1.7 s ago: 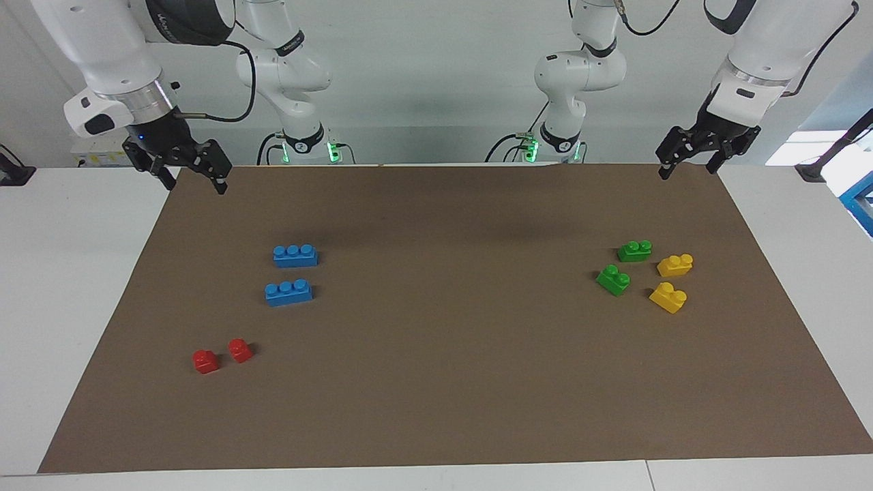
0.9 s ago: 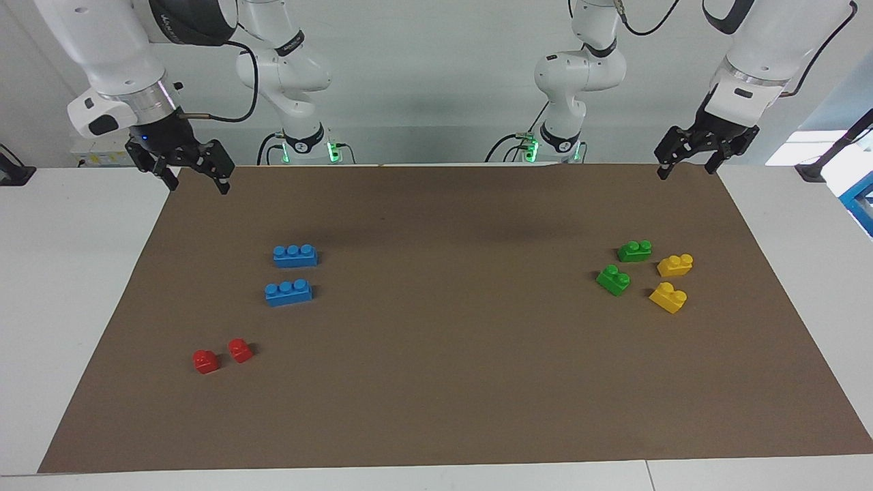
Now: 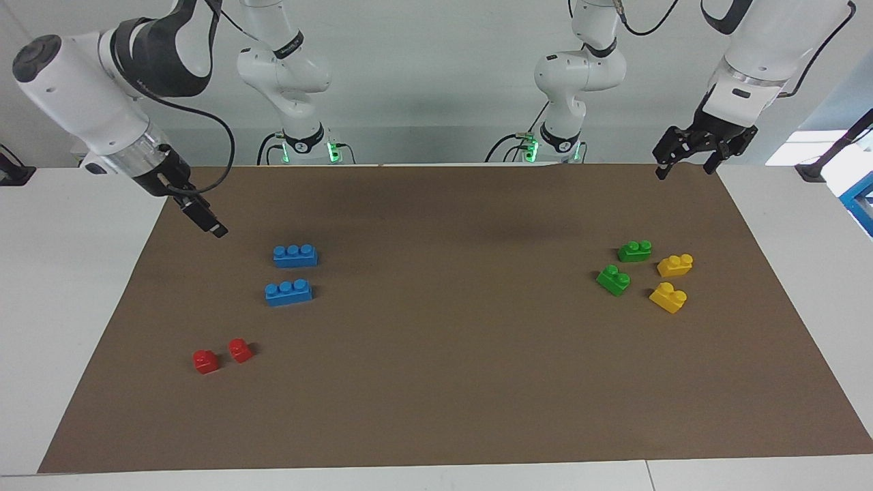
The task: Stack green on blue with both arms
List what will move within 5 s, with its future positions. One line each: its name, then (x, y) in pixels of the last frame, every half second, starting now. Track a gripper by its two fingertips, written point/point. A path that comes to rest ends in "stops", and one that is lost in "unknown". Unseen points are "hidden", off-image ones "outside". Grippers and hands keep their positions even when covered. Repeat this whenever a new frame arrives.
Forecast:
blue brick: (288, 292) (288, 292) (288, 292) (288, 292) (288, 292) (288, 292) (288, 292) (289, 292) (288, 290) (288, 289) (327, 274)
green brick: (612, 280) (612, 280) (612, 280) (612, 280) (612, 280) (612, 280) (612, 280) (611, 280) (612, 280) (620, 259) (611, 229)
robot's left gripper: (663, 175)/(708, 170) (655, 179)/(697, 172) (644, 199)/(674, 181) (636, 236)/(654, 213) (623, 274)/(636, 248) (621, 290)/(633, 263) (616, 299)/(628, 272) (617, 298)/(625, 280) (619, 296)/(623, 286) (636, 277)/(639, 265) (620, 242)/(621, 230)
robot's right gripper: (206, 209)/(223, 233) (236, 243)/(236, 277) (253, 261)/(252, 295) (263, 260)/(264, 294) (265, 266)/(268, 299) (265, 276)/(267, 309) (274, 279)/(278, 311) (274, 282)/(279, 311) (281, 290)/(284, 301) (279, 291)/(282, 301) (300, 279)/(303, 291)

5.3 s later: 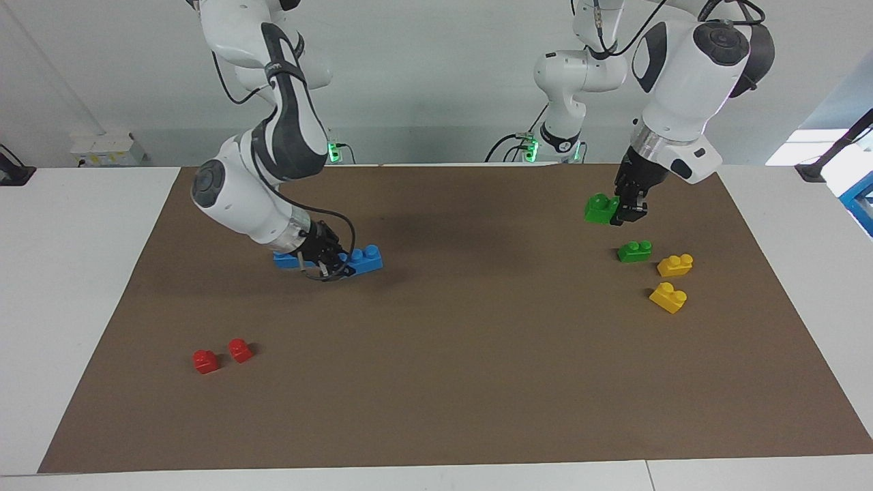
blue brick: (360, 261) (416, 261) (419, 267) (429, 270) stops
green brick: (602, 209) (581, 209) (533, 214) (495, 227) (473, 237) (453, 248) (442, 257) (437, 258) stops
robot's left gripper: (617, 223)/(616, 211) (597, 221)/(595, 209) (549, 226)/(546, 215) (509, 238)/(506, 227) (484, 250)/(482, 238) (466, 258)/(464, 247) (455, 267)/(453, 257) (449, 268)/(448, 257) (448, 273)/(446, 262) (447, 276)/(446, 265) (457, 286)/(455, 257)
robot's right gripper: (349, 261)/(352, 273) (407, 259)/(408, 271) (410, 264)/(411, 276) (422, 267)/(422, 278) stops

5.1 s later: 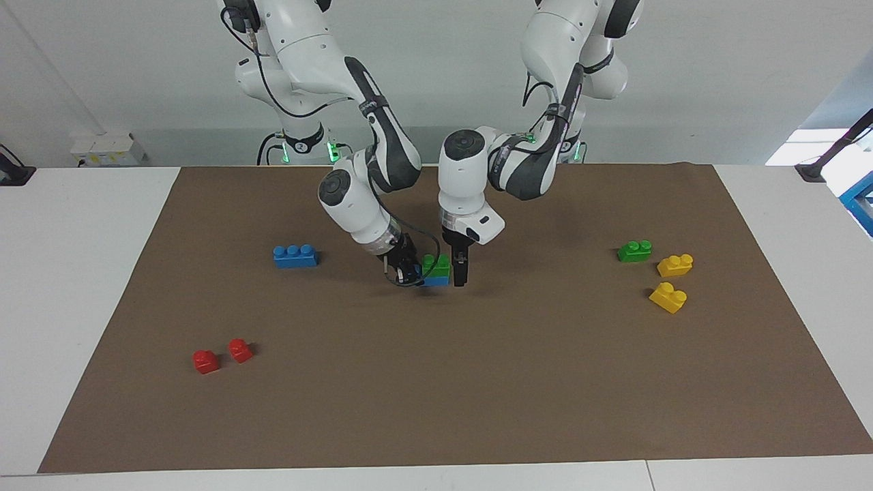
robot's left gripper: (460, 286)/(457, 256) (496, 283)/(498, 253) (546, 286)/(552, 255) (588, 266)/(604, 237) (639, 229)/(666, 209) (667, 205)/(703, 194) (672, 183)/(710, 172) (665, 188)/(708, 184) (666, 197)/(708, 193) stops
robot's right gripper: (421, 273)/(422, 284) (420, 266)/(421, 287) (420, 259)/(422, 289) (418, 260)/(420, 290) (401, 266)/(401, 297) (367, 273)/(370, 303) (317, 271)/(328, 298) (279, 258)/(298, 278) (246, 230)/(280, 240) (219, 205)/(263, 206) (212, 200)/(260, 198)

